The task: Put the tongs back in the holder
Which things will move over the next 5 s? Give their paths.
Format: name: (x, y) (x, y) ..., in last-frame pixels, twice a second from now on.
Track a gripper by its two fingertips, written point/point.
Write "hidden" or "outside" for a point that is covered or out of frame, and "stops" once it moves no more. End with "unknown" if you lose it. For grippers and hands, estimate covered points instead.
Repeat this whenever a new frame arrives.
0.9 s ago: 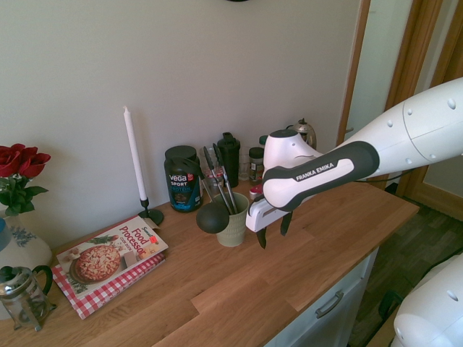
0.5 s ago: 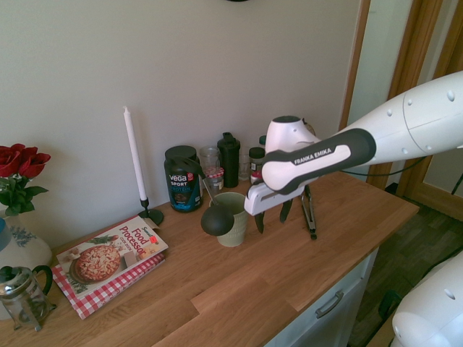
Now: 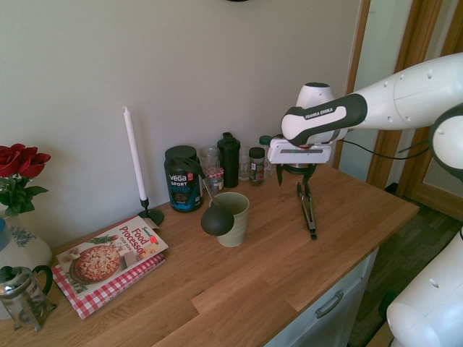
metal tongs with black tips: (307, 209) (307, 209) (307, 209) (307, 209) (305, 210) (301, 208) (295, 188) (283, 157) (253, 145) (238, 156) (234, 180)
robot gripper: (280, 186)/(304, 184) (285, 193)/(307, 193) (285, 198)/(307, 198) (285, 200)/(303, 201) (289, 202)/(298, 202) (291, 198)/(296, 198) (289, 175)/(294, 175) (280, 143)/(285, 142) (249, 129)/(253, 127) (233, 138)/(238, 136) (228, 164)/(233, 161)

